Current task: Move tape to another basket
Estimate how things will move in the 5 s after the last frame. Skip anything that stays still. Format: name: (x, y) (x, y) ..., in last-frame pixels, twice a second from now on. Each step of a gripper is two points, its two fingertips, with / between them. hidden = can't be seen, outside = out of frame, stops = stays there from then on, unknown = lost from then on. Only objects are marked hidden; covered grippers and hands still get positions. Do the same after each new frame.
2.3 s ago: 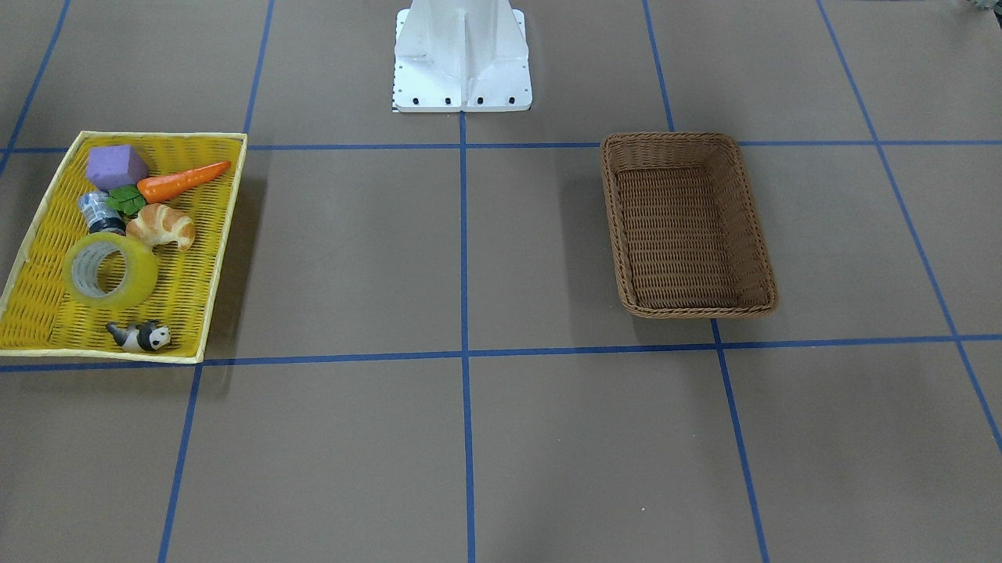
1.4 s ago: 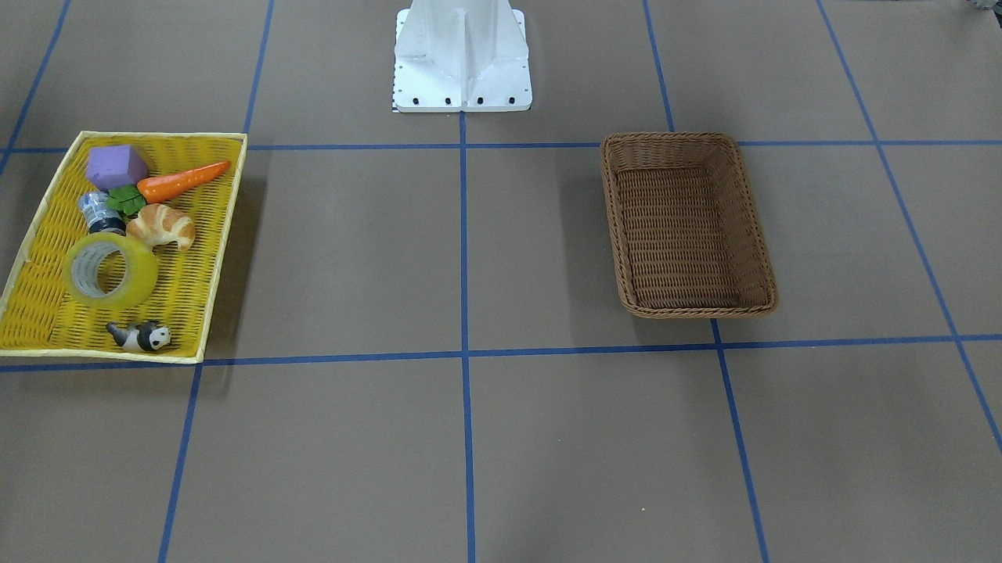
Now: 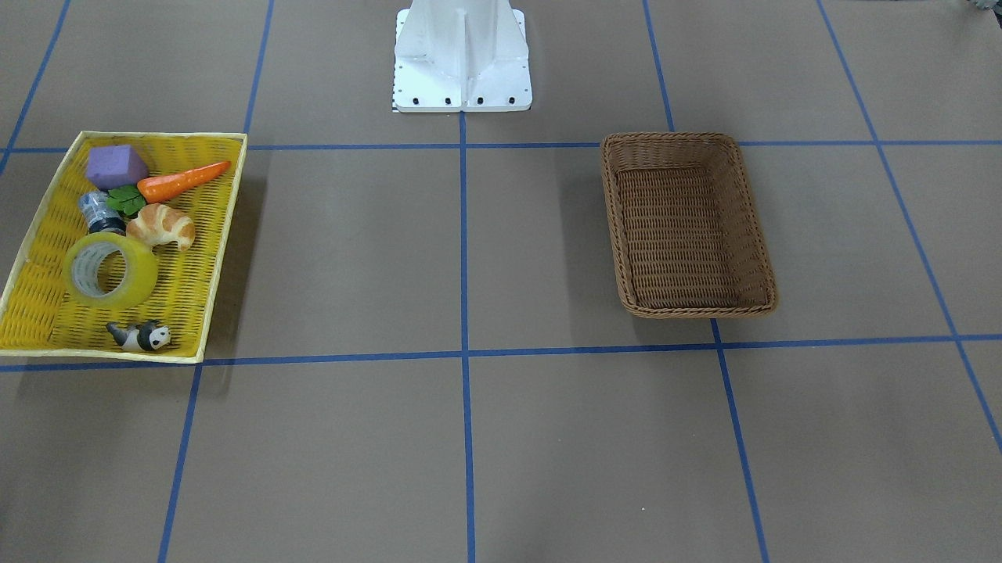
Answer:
yellow tape roll: (111, 271) (111, 271) (111, 271) (111, 271) (111, 271) (111, 271) (111, 263) (110, 254) (110, 245) (169, 226) (233, 207)
robot's right gripper: outside (84, 249)/(27, 289) (88, 265)/(35, 296) (102, 267)/(52, 295) (99, 260)/(50, 287) (102, 254)/(54, 280) (106, 253)/(61, 277) (98, 262)/(83, 270) (90, 257)/(79, 264) (104, 256)/(93, 265) (189, 231)/(177, 241)

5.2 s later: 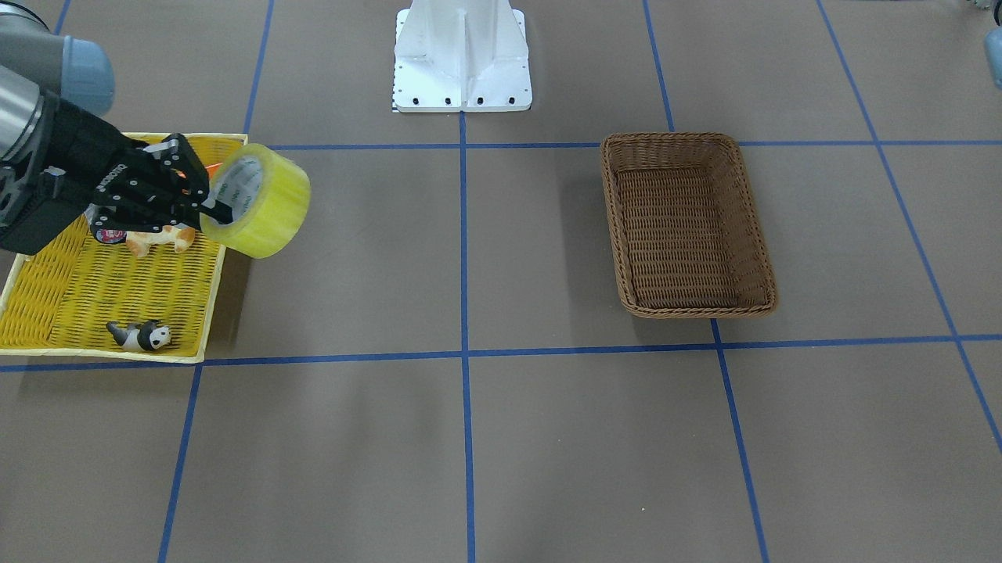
yellow tape roll: (257, 200) (338, 142) (420, 84) (446, 58) (470, 32) (473, 29) (476, 25) (485, 17) (494, 22) (517, 55) (558, 99)
robot's left gripper: outside (915, 254)/(880, 241) (714, 192)/(701, 172) (622, 108)/(621, 82) (542, 32)/outside (503, 18)/outside (489, 14)/outside outside outside (509, 52)/(505, 44) (580, 136)/(571, 131)
robot's right gripper: (234, 221)/(222, 230) (351, 172)/(341, 181) (409, 106)/(403, 117) (448, 62)/(443, 74) (462, 44)/(458, 57) (463, 41)/(460, 53) (466, 39)/(461, 56) (461, 20)/(448, 71) (399, 58)/(383, 110) (239, 170)/(213, 222) (82, 276)/(26, 329)

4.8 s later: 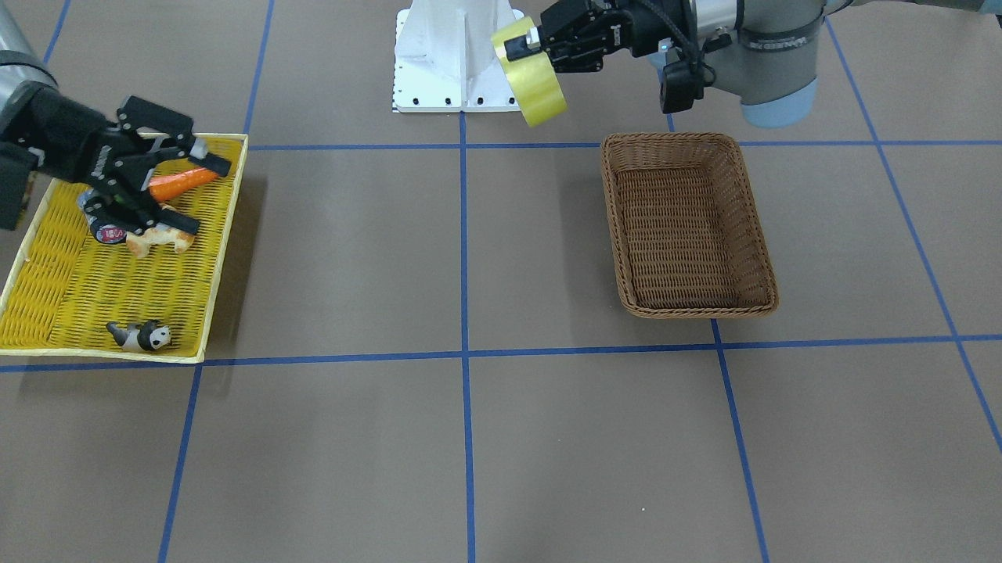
yellow tape roll: (529, 72) (588, 126) (647, 181) (699, 228) (703, 228) (695, 235) (686, 241) stops
robot's left gripper: (544, 100)/(538, 92) (604, 163)/(594, 159) (640, 199)/(628, 196) (673, 217)/(660, 214) (680, 219)/(666, 217) (728, 227)/(677, 221) (864, 220)/(798, 214) outside/(962, 191) outside outside outside
robot's right gripper: (160, 232)/(120, 286) (9, 305)/outside outside outside outside outside outside outside outside outside outside

